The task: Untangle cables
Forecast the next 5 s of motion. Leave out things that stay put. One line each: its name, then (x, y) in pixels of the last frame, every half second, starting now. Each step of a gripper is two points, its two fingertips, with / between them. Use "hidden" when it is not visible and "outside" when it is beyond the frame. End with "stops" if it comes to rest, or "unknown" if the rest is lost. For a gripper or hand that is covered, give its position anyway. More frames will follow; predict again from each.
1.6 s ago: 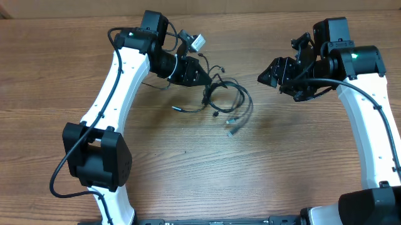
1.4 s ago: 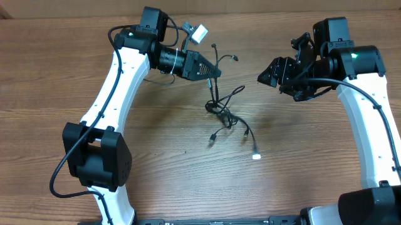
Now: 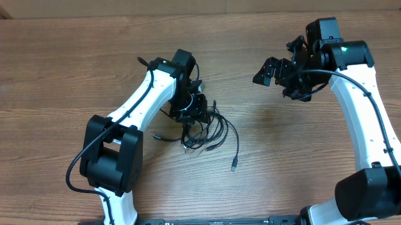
tangled black cables: (202, 130) (202, 130) (202, 130) (202, 130) (202, 130) (202, 130) (202, 130) (199, 136) (202, 107) (204, 96) (201, 84)
robot's left gripper: (196, 123)/(208, 122) (207, 125)/(217, 125) (206, 126)/(216, 126) (203, 126)/(213, 128) (203, 123)/(212, 125) (203, 123)/(212, 125) (204, 123)/(211, 124) (201, 131)/(201, 131) (199, 93)/(199, 93) (204, 88)/(205, 88) (208, 77)/(209, 77)
robot's right gripper: (256, 81)/(282, 92) (256, 81)/(282, 92) (256, 81)/(282, 92) (256, 81)/(282, 92) (256, 81)/(282, 92) (256, 81)/(282, 92) (256, 81)/(282, 92) (255, 75)/(281, 86) (247, 64)/(261, 70) (222, 83)/(236, 83) (226, 74)/(226, 74)

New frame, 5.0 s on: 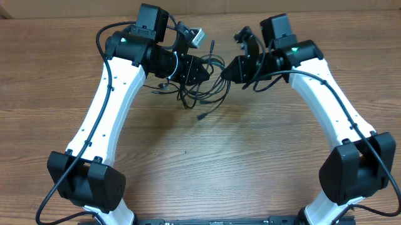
tangled black cables: (201, 84) (211, 83) (220, 82) (227, 80) (234, 79) (235, 80) (224, 82) (213, 84) (207, 85) (205, 83) (200, 82)
robot's left gripper: (208, 77)/(209, 77) (189, 53)/(207, 57) (202, 58)/(211, 64) (191, 46)/(194, 52) (219, 61)/(222, 66) (224, 68)/(225, 68) (206, 72)/(206, 72) (187, 53)/(187, 53) (188, 57)/(188, 57) (191, 58)/(192, 58) (191, 59)/(191, 58)
robot's right gripper: (226, 74)/(226, 74) (233, 61)/(233, 61) (231, 60)/(231, 60) (231, 62)/(231, 62) (232, 63)/(232, 63) (238, 64)/(238, 64) (261, 65)/(273, 71) (224, 62)/(237, 64) (200, 73)/(206, 69) (194, 62)/(200, 58) (194, 67)/(197, 64)

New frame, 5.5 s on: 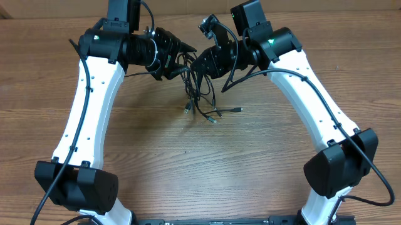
tangled black cables: (200, 86) (221, 66) (225, 66) (221, 65) (227, 64) (219, 70) (211, 83) (204, 98) (197, 112) stops
robot's left gripper: (188, 66)/(194, 50) (187, 67)/(199, 58) (215, 59)/(221, 53) (232, 51)/(232, 51) (202, 61)/(202, 61) (155, 88)/(155, 88) (120, 99)/(120, 99) (146, 84)/(168, 82) (142, 80)/(167, 74) (168, 71)/(192, 69) (185, 86)/(199, 85)
robot's right gripper: (195, 67)/(195, 66) (223, 41)/(223, 41) (223, 43)/(223, 43) (222, 44)/(223, 44) (264, 49)/(264, 49) (273, 51)/(273, 51) (279, 55)/(279, 55) (244, 54)/(244, 54) (211, 82)/(212, 83) (239, 56)/(258, 65) (283, 46)/(302, 59)

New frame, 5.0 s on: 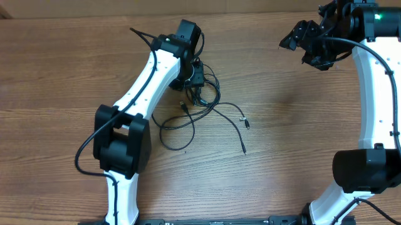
tangled black cables: (198, 111) (198, 111) (199, 111) (200, 75) (194, 79) (184, 84) (185, 80) (185, 81) (196, 84) (193, 101) (182, 110)
robot's left gripper: (186, 85)/(200, 84) (186, 91)/(192, 89) (189, 94)/(189, 94) (205, 52)/(206, 52) (183, 60)/(183, 60) (183, 59)/(183, 59) (176, 55)/(176, 55) (180, 52)/(180, 52) (159, 44)/(159, 44) (168, 91)/(168, 91) (127, 87)/(137, 84)
robot's right gripper: (283, 46)/(302, 59) (283, 49)/(304, 61) (282, 52)/(303, 64) (269, 53)/(286, 62) (226, 65)/(241, 66) (208, 73)/(226, 78) (215, 58)/(237, 60) (203, 69)/(221, 74) (240, 74)/(256, 79) (239, 74)/(251, 77) (248, 70)/(263, 75)

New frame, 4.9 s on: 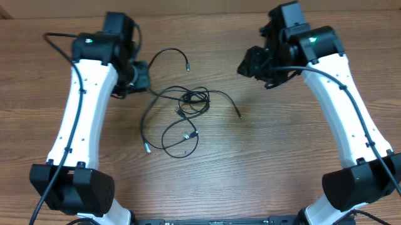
tangled black cables: (182, 109) (184, 111) (184, 111) (184, 111) (183, 111) (183, 110) (188, 99) (191, 100) (194, 101) (190, 98) (177, 90)
robot's left gripper: (135, 91)/(144, 89) (188, 75)/(199, 77) (185, 76)/(200, 79) (186, 69)/(195, 78) (180, 89)/(181, 91) (182, 76)/(182, 77) (190, 61)/(191, 61) (192, 58)/(192, 58) (192, 58)/(192, 58) (141, 53)/(141, 53) (161, 49)/(161, 49)
robot's right gripper: (241, 71)/(256, 76) (262, 67)/(277, 74) (261, 67)/(278, 74) (261, 69)/(278, 76) (260, 69)/(279, 76) (256, 66)/(273, 73) (219, 92)/(234, 96) (206, 95)/(219, 92) (201, 102)/(202, 101) (268, 71)/(268, 71) (271, 65)/(287, 71)

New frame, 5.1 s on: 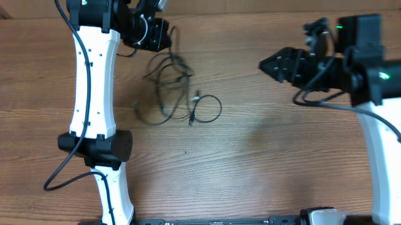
tangled black cables: (175, 89) (193, 81) (190, 89) (202, 98) (224, 116) (230, 117) (235, 117) (242, 114) stops
robot's left gripper: (169, 44)/(169, 44) (182, 34)/(182, 34) (185, 35)/(185, 35) (164, 34)/(164, 34) (155, 61)/(155, 61) (196, 75)/(199, 77) (232, 82)/(239, 93) (241, 94)/(251, 114) (252, 109)/(252, 109) (237, 35)/(243, 41) (260, 55)/(273, 67)
robot's right gripper: (261, 67)/(279, 73) (214, 85)/(229, 82) (197, 73)/(207, 67) (207, 81)/(207, 81) (225, 77)/(225, 77) (252, 59)/(252, 59) (270, 52)/(270, 52) (286, 47)/(286, 47) (289, 25)/(289, 25) (319, 18)/(319, 18) outside

